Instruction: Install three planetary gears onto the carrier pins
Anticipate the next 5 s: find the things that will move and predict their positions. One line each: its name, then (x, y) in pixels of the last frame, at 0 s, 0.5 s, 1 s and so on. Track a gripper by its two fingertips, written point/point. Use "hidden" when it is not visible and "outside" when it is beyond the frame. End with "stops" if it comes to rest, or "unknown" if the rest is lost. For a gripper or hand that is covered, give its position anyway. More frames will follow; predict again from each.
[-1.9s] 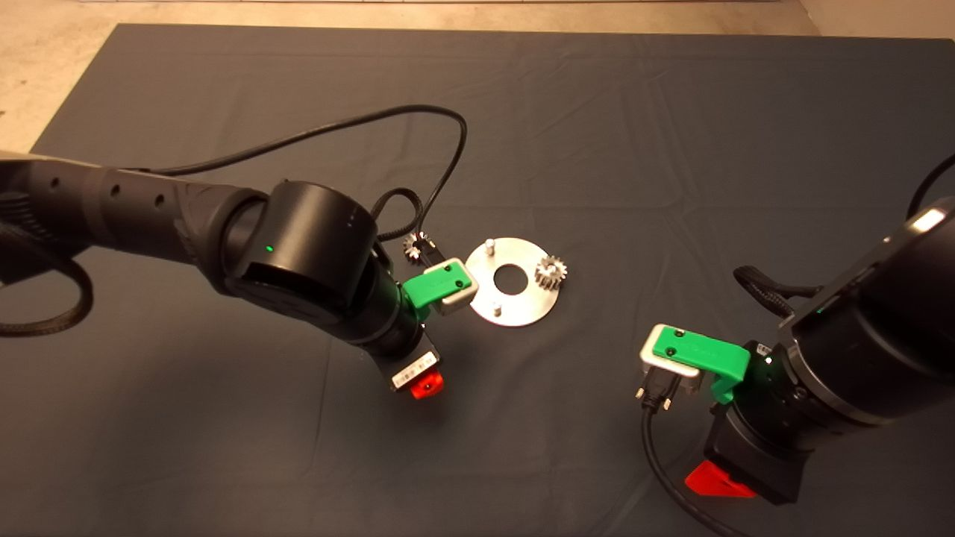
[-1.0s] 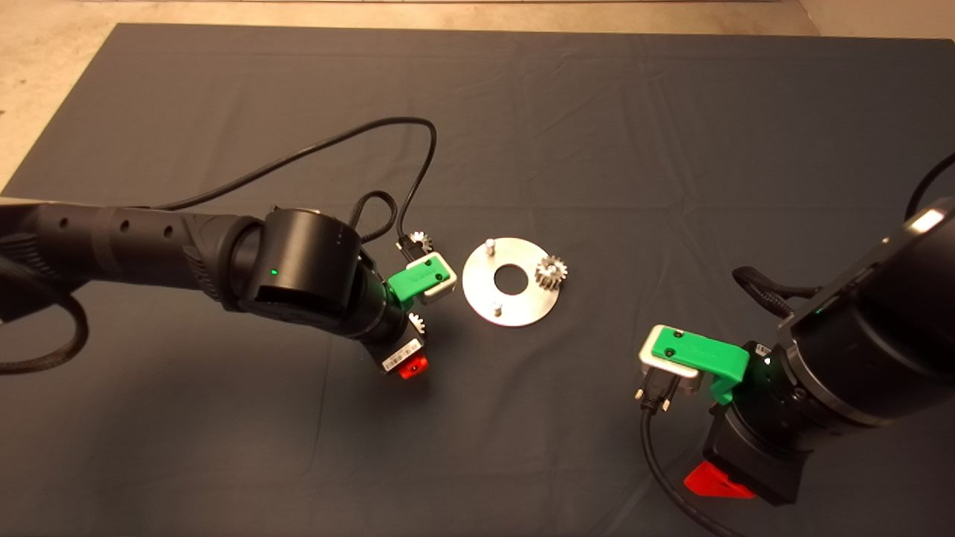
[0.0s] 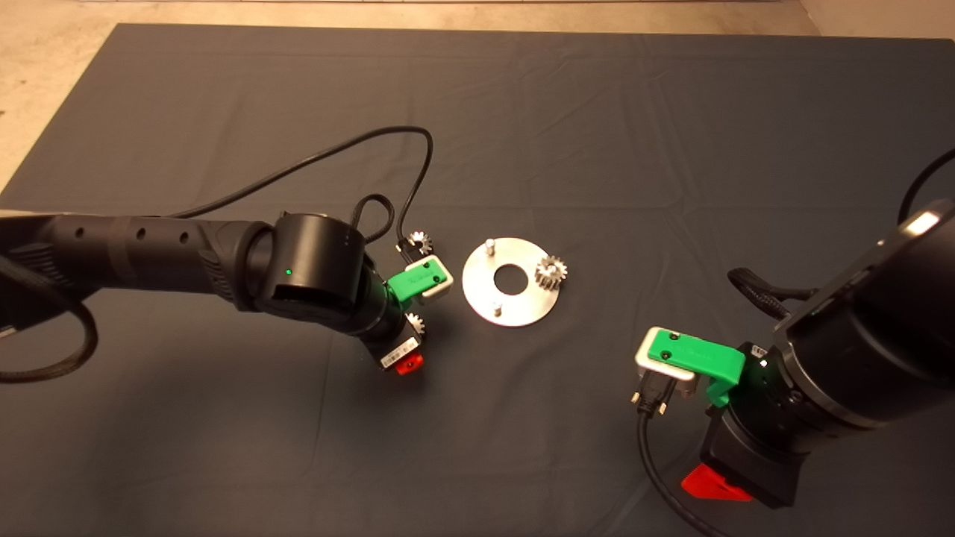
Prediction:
robot's left gripper: (380, 305)/(417, 358) (384, 306)/(419, 355) (384, 305)/(417, 348) (384, 308)/(414, 343) (386, 310)/(415, 341) (394, 312)/(420, 340) (395, 313)/(419, 339) (400, 319)/(424, 345) (401, 325)/(424, 349) (407, 327)/(427, 347) (409, 329)/(426, 346)

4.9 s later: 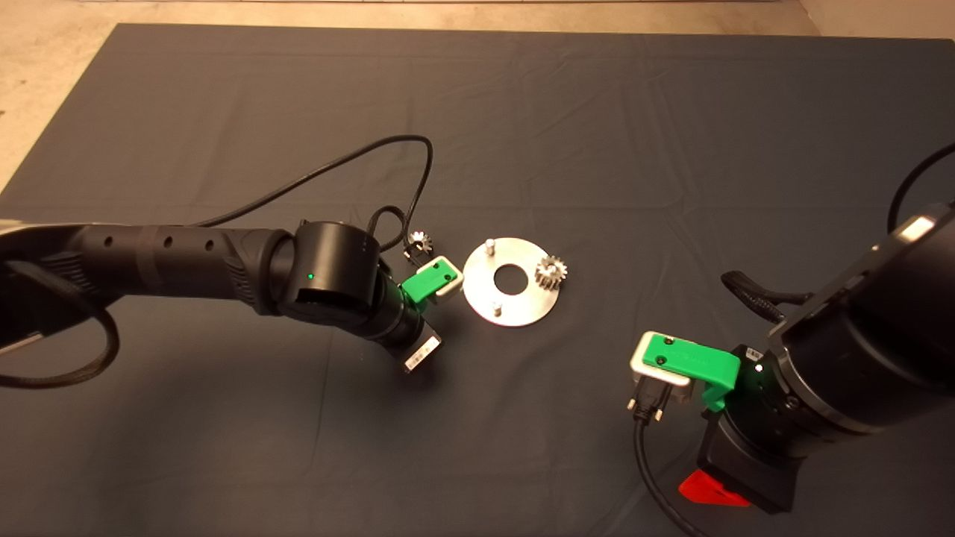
robot's left gripper: (409, 328)/(426, 346) (410, 329)/(425, 346) (412, 332)/(425, 346) (412, 333)/(424, 346) (419, 319)/(431, 333) (445, 311)/(456, 326) (469, 300)/(479, 316) (471, 289)/(481, 304) (474, 289)/(484, 305) (492, 295)/(503, 311) (503, 297)/(513, 313)

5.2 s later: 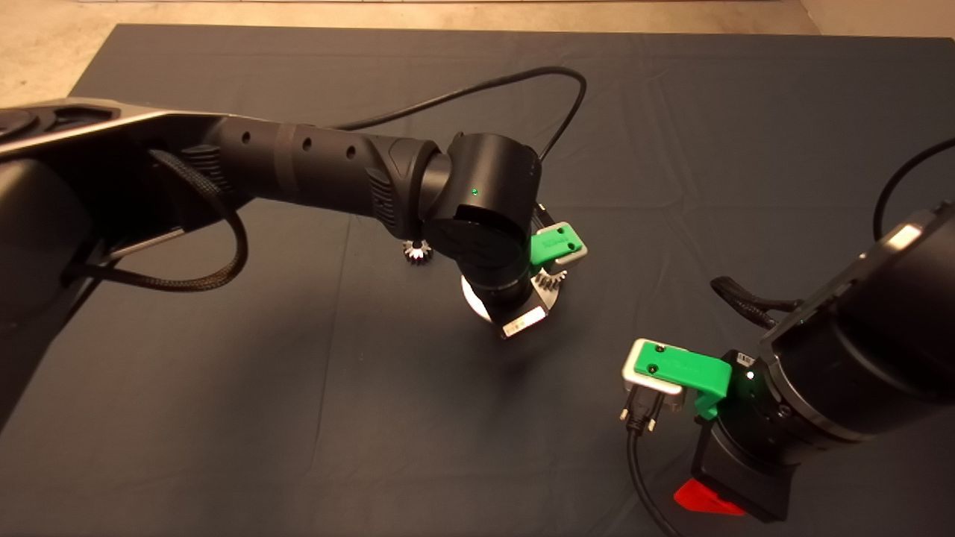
robot's left gripper: (502, 297)/(512, 313) (488, 291)/(498, 306) (497, 293)/(507, 308) (503, 303)/(513, 319) (485, 299)/(495, 314) (482, 295)/(492, 309) (492, 296)/(502, 310) (497, 296)/(507, 309) (503, 297)/(513, 310) stops

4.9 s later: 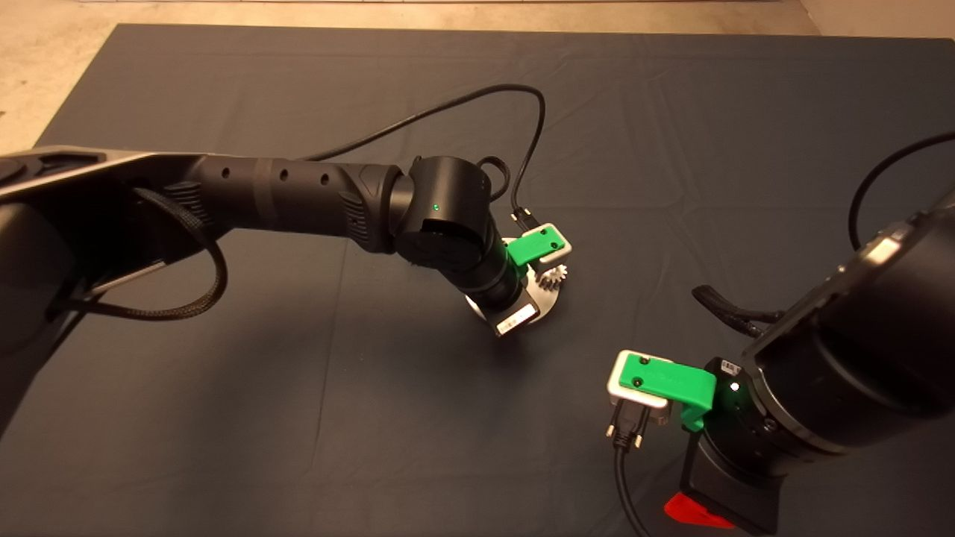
robot's left gripper: (505, 302)/(515, 315) (502, 303)/(512, 316) (499, 302)/(509, 315) (496, 301)/(506, 314) (493, 299)/(503, 313) (489, 297)/(499, 310) (489, 295)/(499, 308) (474, 289)/(484, 302) (477, 289)/(487, 301) stops

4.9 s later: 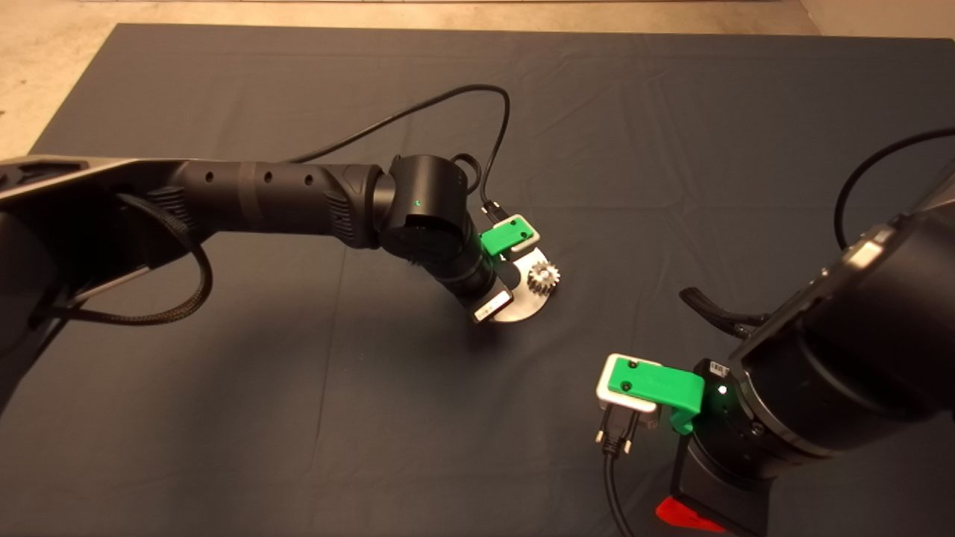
robot's left gripper: (476, 286)/(491, 303) (477, 279)/(494, 299) (461, 252)/(478, 272) (443, 231)/(460, 251) (428, 225)/(445, 245) (420, 233)/(436, 252) (413, 228)/(433, 250) (408, 230)/(429, 253) (412, 236)/(432, 258) stops

